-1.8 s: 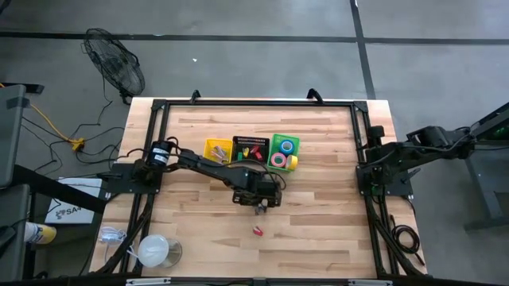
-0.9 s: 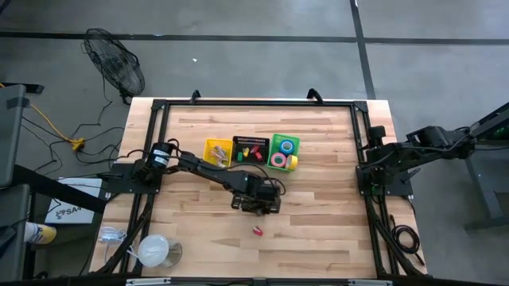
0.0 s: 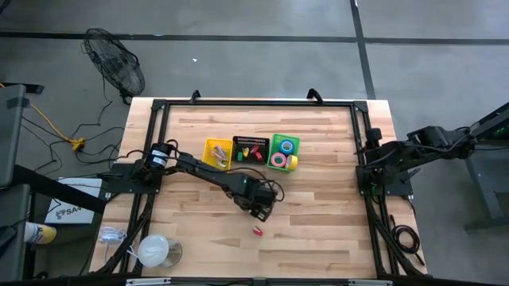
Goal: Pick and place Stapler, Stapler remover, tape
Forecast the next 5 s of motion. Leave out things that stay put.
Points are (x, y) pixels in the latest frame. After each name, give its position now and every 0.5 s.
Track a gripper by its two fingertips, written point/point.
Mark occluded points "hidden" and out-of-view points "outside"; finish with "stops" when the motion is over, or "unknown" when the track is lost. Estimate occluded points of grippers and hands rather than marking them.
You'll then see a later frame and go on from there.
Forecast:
robot's left gripper: (247, 203)/(254, 208) (238, 197)/(245, 203) (227, 174)/(234, 180) (219, 148)/(224, 155) (214, 152)/(219, 160) (213, 153)/(215, 162) (207, 152)/(206, 160) (208, 149)/(205, 157) (211, 143)/(207, 156) (211, 138)/(207, 155) (224, 157)/(217, 173)
robot's right gripper: (358, 166)/(355, 155) (351, 166)/(348, 155) (350, 166)/(347, 154) (346, 159)/(345, 147) (345, 151)/(346, 139) (345, 152)/(346, 140) (344, 156)/(345, 145) (344, 156)/(346, 145) (343, 157)/(345, 147) (343, 162)/(344, 151) (342, 163)/(343, 152)

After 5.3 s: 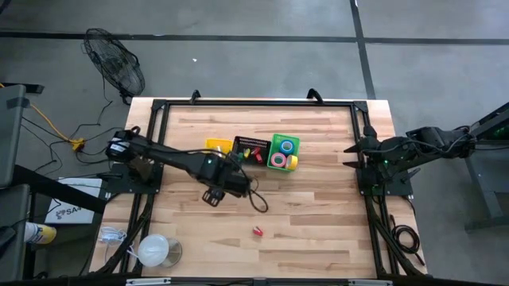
robot's left gripper: (234, 171)/(225, 186) (234, 170)/(225, 186) (233, 178)/(224, 192) (225, 182)/(218, 198) (214, 191)/(207, 207) (211, 197)/(204, 213) stops
robot's right gripper: (343, 164)/(343, 153) (336, 166)/(336, 155) (322, 175)/(322, 164) (304, 192)/(306, 181) (284, 217)/(287, 205) (275, 231)/(277, 220) (275, 237)/(276, 226) (263, 241)/(266, 230) (260, 236)/(264, 226) (255, 231)/(258, 221) (255, 229)/(257, 224)

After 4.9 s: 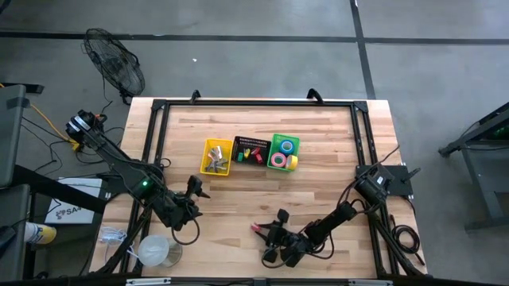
red staple remover: (255, 227) (253, 225) (252, 207) (252, 171) (255, 153) (255, 157) stops
robot's left gripper: (210, 197)/(203, 213) (210, 197)/(203, 213) (210, 198)/(202, 214) (210, 198)/(203, 214) (211, 196)/(204, 212) (212, 193)/(207, 209) (212, 192)/(207, 208) (212, 167)/(210, 184) (211, 154)/(210, 173) (199, 149)/(199, 167) (198, 148)/(200, 165)
robot's right gripper: (255, 230)/(257, 224) (255, 228)/(256, 226) (249, 217)/(250, 214) (253, 172)/(253, 170) (257, 154)/(258, 152) (257, 154)/(257, 149) (258, 154)/(259, 147) (285, 149)/(286, 142) (309, 156)/(310, 149) (312, 158)/(311, 151) (313, 161)/(312, 154)

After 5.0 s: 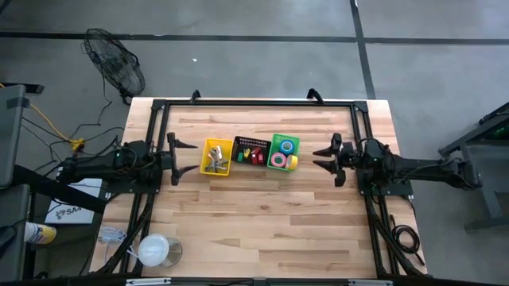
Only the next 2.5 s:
robot's left gripper: (198, 148)/(200, 166) (197, 144)/(200, 161) (194, 136)/(199, 153) (199, 143)/(202, 160) (203, 157)/(202, 175) (203, 157)/(203, 174)
robot's right gripper: (312, 161)/(312, 154) (316, 158)/(316, 151) (319, 156)/(320, 148) stops

